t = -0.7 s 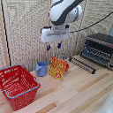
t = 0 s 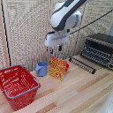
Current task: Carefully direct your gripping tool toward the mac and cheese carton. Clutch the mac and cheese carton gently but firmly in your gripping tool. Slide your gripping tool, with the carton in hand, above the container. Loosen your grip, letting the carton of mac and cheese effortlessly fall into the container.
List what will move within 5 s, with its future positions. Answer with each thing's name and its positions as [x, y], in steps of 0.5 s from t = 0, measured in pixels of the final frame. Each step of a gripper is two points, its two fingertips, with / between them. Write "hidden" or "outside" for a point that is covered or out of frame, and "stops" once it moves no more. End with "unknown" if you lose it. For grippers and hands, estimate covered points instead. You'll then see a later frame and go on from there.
yellow and orange mac and cheese carton: [58, 69] [58, 69] [58, 69] [59, 63] [60, 58] [59, 49] [51, 47] [40, 53] [27, 60] [20, 62] [22, 71]
gripper: [61, 50]/[54, 52] [62, 56]/[56, 59] [61, 62]/[55, 66] [60, 63]/[56, 64] [60, 56]/[58, 57] [60, 42]/[57, 43] [52, 39]/[49, 40] [40, 48]/[37, 49] [27, 52]/[24, 53] [20, 53]/[16, 53] [22, 62]/[17, 63]

